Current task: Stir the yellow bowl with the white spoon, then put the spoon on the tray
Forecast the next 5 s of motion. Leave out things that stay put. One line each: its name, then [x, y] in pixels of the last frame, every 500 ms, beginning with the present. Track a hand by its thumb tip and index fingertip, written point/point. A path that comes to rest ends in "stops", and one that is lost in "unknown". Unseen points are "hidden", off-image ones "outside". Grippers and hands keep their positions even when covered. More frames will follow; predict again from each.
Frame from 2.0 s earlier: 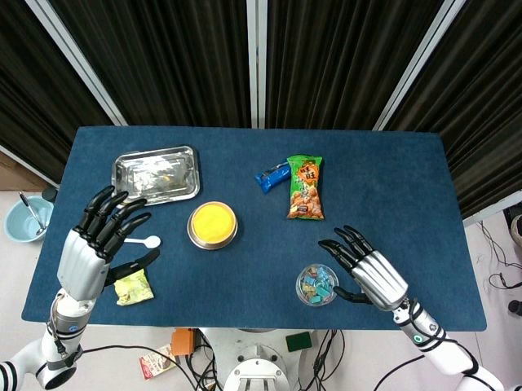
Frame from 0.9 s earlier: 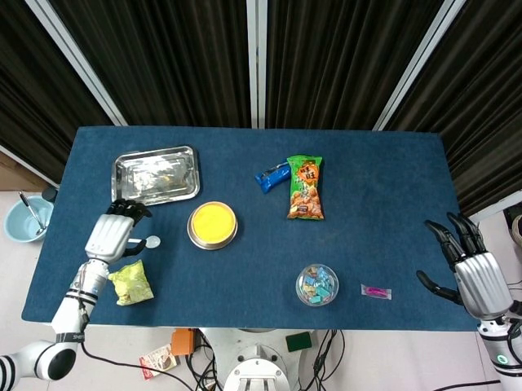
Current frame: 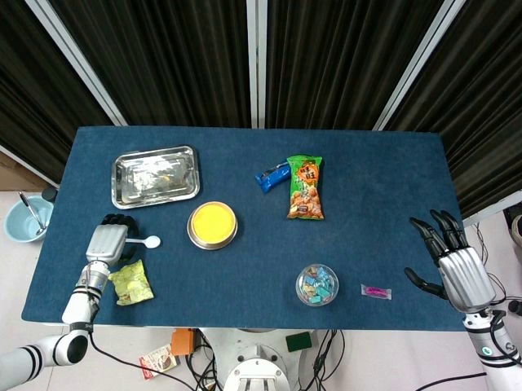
white plastic spoon: [140, 241] [140, 241] [139, 240] [131, 235] [170, 222] [200, 218] [210, 217] stops
left robot hand: [135, 244]/[136, 232] [135, 244]/[135, 232] [132, 242]/[133, 231] [124, 236]/[126, 228] [161, 222]/[164, 212] [191, 218]/[194, 206] [200, 216]/[203, 204] [204, 215]/[208, 201] [205, 214]/[210, 198] [205, 213]/[210, 198] [202, 213]/[206, 197]
right robot hand: [405, 270]/[409, 218] [405, 269]/[410, 218] [406, 269]/[411, 218] [407, 269]/[413, 217] [412, 270]/[419, 219] [414, 271]/[422, 219] [416, 271]/[423, 220] [418, 272]/[426, 220] [420, 273]/[430, 221] stops

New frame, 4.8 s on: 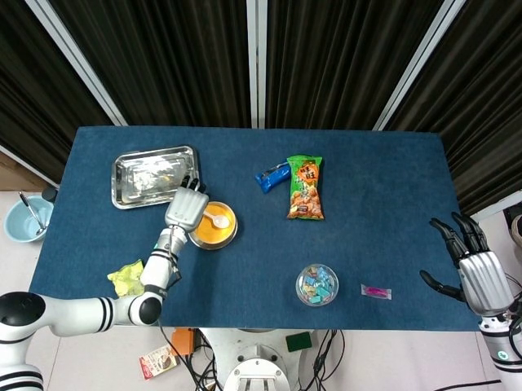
white plastic spoon: [211, 217] [210, 215] [202, 212] [196, 210] [197, 210] [198, 211] [198, 212] [194, 215] [190, 212] [193, 208] [195, 209]
left robot hand: [203, 213]/[208, 198] [201, 212]/[204, 195] [194, 210]/[198, 194] [189, 208]/[194, 191] [190, 208]/[192, 193] [192, 210]/[192, 197] [193, 211]/[193, 198] [187, 212]/[190, 198] [183, 210]/[185, 196] [184, 208]/[185, 194] [190, 209]/[190, 197]

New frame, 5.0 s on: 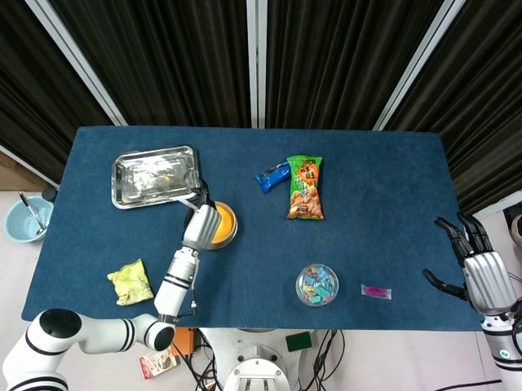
white plastic spoon: [195, 209] [193, 213] [190, 211] [187, 208] [192, 208] [192, 209] [192, 209] [190, 204] [176, 191] [162, 183] [155, 181]
left robot hand: [190, 209]/[190, 197] [185, 212]/[188, 200] [179, 210]/[184, 196] [180, 208]/[181, 195] [186, 209]/[186, 197] [186, 209]/[186, 198] [186, 209]/[185, 198] [183, 205]/[186, 192] [165, 194]/[168, 180] [153, 185]/[151, 168] [145, 182]/[142, 158]
right robot hand: [423, 270]/[435, 219] [423, 270]/[435, 219] [424, 270]/[436, 219] [425, 271]/[438, 220] [426, 271]/[439, 221] [428, 271]/[442, 221] [428, 271]/[442, 220] [424, 270]/[436, 219] [419, 272]/[429, 219] [414, 271]/[422, 218] [412, 268]/[420, 215]

